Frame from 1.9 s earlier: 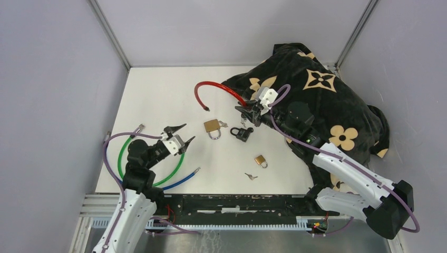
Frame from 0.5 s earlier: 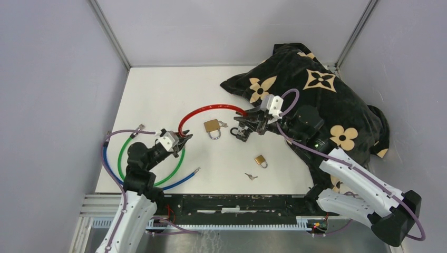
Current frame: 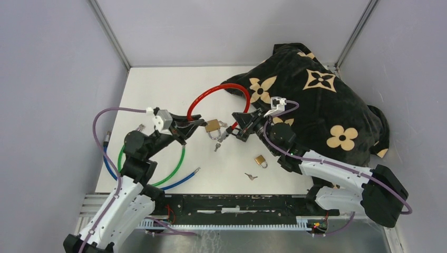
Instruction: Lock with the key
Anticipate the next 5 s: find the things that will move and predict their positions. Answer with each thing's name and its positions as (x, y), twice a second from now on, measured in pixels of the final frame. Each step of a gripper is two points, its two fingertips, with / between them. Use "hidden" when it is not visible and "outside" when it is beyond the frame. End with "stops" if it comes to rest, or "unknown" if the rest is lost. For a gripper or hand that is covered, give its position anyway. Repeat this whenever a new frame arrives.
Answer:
red cable lock with keys: (222, 105) (236, 102) (240, 104) (242, 107) (243, 109) (244, 111) (246, 111) (247, 106) (246, 102) (244, 99) (242, 99)
robot's left gripper: (202, 117)/(203, 118) (226, 122)/(226, 123) (228, 116)/(228, 118) (235, 124)/(235, 125) (233, 123)/(234, 124) (234, 122)/(234, 123) (235, 122)/(235, 123) (234, 116)/(234, 118) (233, 115)/(235, 121) (233, 116)/(235, 124) (232, 116)/(236, 133)
robot's right gripper: (235, 112)/(237, 112) (243, 107)/(243, 108) (242, 106)/(243, 107) (243, 106)/(243, 107) (243, 105)/(243, 106) (242, 104)/(243, 106) (242, 103)/(243, 105) (242, 103)/(243, 105) (242, 105)/(242, 106) stops

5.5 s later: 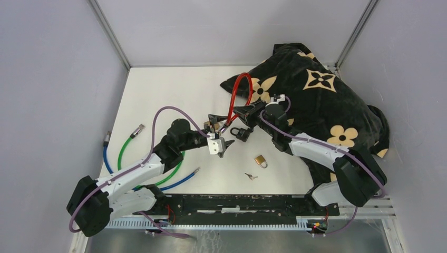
red cable lock with keys: (239, 99) (233, 100) (227, 101) (221, 103) (216, 108) (223, 103) (231, 97) (244, 78) (218, 110) (205, 136) (214, 145)
robot's left gripper: (231, 118)/(235, 140) (231, 122)/(232, 144) (233, 124)/(233, 146) (235, 125)/(234, 147) (241, 130)/(236, 152) (232, 142)/(222, 159) (220, 140)/(214, 159) (200, 128)/(209, 148) (197, 117)/(209, 138) (189, 119)/(199, 135) (199, 137)/(200, 139)
robot's right gripper: (235, 108)/(235, 109) (228, 108)/(229, 109) (221, 107)/(222, 108) (220, 110)/(221, 111) (220, 109)/(220, 109) (237, 99)/(237, 98) (258, 86)/(259, 84) (270, 77)/(272, 76) (241, 106)/(242, 104) (221, 136)/(221, 134) (223, 155)/(223, 137)

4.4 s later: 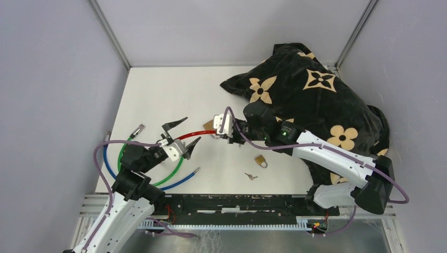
red cable lock with keys: (204, 135) (212, 144) (228, 150) (242, 155) (242, 159) (242, 163) (232, 129) (219, 105) (216, 99) (221, 100) (221, 119)
robot's left gripper: (188, 117)/(200, 135) (198, 136)/(198, 138) (215, 134)/(216, 136) (231, 133)/(231, 135) (232, 132)/(232, 135) (229, 138)/(229, 141) (220, 123)/(224, 147) (201, 116)/(214, 135) (197, 116)/(205, 121) (203, 123)/(204, 124) (206, 126)/(207, 128)
robot's right gripper: (221, 134)/(222, 132) (222, 154)/(222, 138) (243, 123)/(250, 96) (218, 141)/(212, 118) (208, 142)/(203, 124) (202, 135)/(202, 134) (224, 97)/(225, 96) (249, 76)/(250, 75) (245, 83)/(246, 83) (241, 85)/(242, 84) (229, 119)/(234, 109)

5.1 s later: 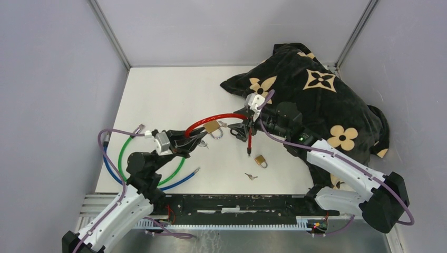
red cable lock with keys: (221, 125) (222, 129) (226, 132) (225, 131) (226, 130) (228, 128) (230, 125) (233, 122) (234, 123) (218, 122) (197, 121)
robot's left gripper: (205, 128)/(206, 130) (203, 128)/(205, 129) (206, 131)/(207, 133) (208, 135)/(209, 136) (208, 136)/(209, 138) (199, 134)/(207, 142) (194, 131)/(202, 138) (199, 131)/(206, 137) (204, 133)/(208, 136) (205, 133)/(205, 133) (169, 127)/(169, 127)
robot's right gripper: (229, 124)/(234, 112) (235, 136)/(239, 120) (247, 145)/(250, 124) (246, 150)/(249, 138) (249, 142)/(249, 141) (255, 130)/(256, 129) (256, 130)/(257, 129) (255, 131)/(256, 130) (255, 132)/(256, 130) (253, 129)/(254, 127) (210, 87)/(211, 84)

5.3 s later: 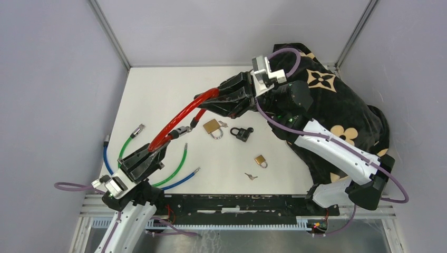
red cable lock with keys: (183, 120) (180, 120) (177, 120) (177, 121) (176, 119) (178, 113) (187, 108) (200, 104) (210, 112) (208, 114) (204, 113)
robot's left gripper: (167, 138)/(167, 138) (168, 140)/(168, 140) (168, 140)/(168, 140) (166, 139)/(166, 139) (165, 140)/(165, 140) (163, 140)/(163, 140) (162, 138)/(162, 138) (174, 113)/(174, 113) (200, 131)/(200, 131) (200, 127)/(202, 128) (198, 125)/(198, 125)
robot's right gripper: (196, 99)/(195, 96) (186, 102)/(186, 98) (182, 99)/(182, 95) (183, 100)/(183, 97) (181, 100)/(180, 97) (180, 96)/(179, 93) (183, 94)/(183, 92) (205, 85)/(206, 82) (218, 111)/(220, 109) (213, 112)/(214, 111) (210, 113)/(211, 111)

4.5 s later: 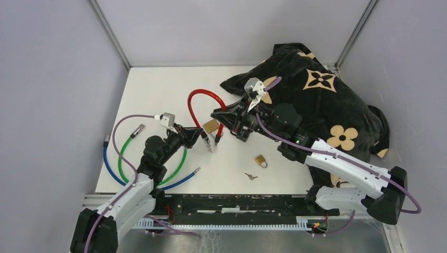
red cable lock with keys: (207, 114) (203, 113) (169, 100) (162, 100) (161, 102) (161, 104) (161, 106) stops
robot's left gripper: (200, 127)/(202, 128) (197, 125)/(197, 125) (176, 108)/(176, 108) (174, 116)/(174, 116) (172, 116)/(172, 116) (172, 116)/(172, 116) (172, 117)/(172, 117) (172, 119)/(172, 119) (173, 116)/(173, 116) stops
robot's right gripper: (212, 112)/(213, 111) (210, 113)/(211, 111) (180, 94)/(180, 91) (170, 93)/(170, 90) (168, 96)/(168, 94) (168, 99)/(169, 96) (169, 100)/(170, 98) (172, 107)/(173, 105) (171, 106)/(171, 103) (171, 114)/(171, 111) (176, 103)/(177, 100)

